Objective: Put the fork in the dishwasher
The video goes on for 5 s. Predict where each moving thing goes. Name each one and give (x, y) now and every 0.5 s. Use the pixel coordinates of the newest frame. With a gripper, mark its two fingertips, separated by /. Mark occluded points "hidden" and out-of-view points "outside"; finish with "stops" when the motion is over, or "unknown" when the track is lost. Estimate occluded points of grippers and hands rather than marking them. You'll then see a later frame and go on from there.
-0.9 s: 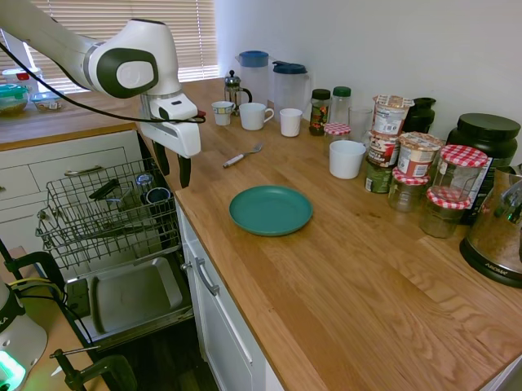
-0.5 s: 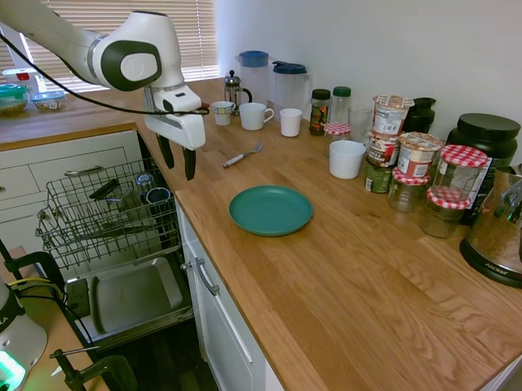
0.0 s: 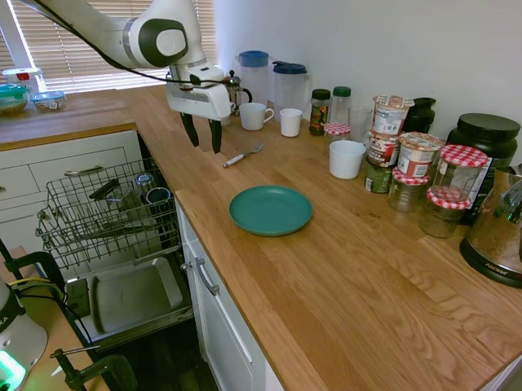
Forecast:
fork with white handle: (243, 156) (243, 156) (243, 156) (243, 156) (243, 156) (243, 156) (242, 153) (242, 149) (213, 143) (188, 141) (150, 154)
robot gripper with black fingers: (197, 146)/(216, 152) (220, 144)/(240, 149) (226, 148)/(246, 154) (231, 152)/(251, 159) (235, 155)/(250, 161) (238, 156)/(246, 160) (239, 153)/(244, 156) (238, 149)/(242, 152) (214, 142)/(217, 146) (188, 140)/(190, 144) (149, 153)/(151, 157)

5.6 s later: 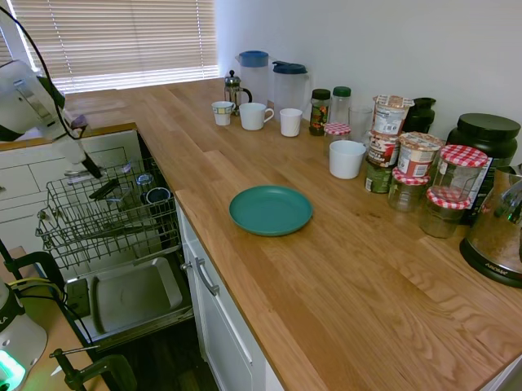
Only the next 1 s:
fork with white handle: (99, 174) (102, 201) (110, 218)
robot gripper with black fingers: (98, 174)/(99, 178) (102, 200)/(102, 203) (108, 217)/(108, 220)

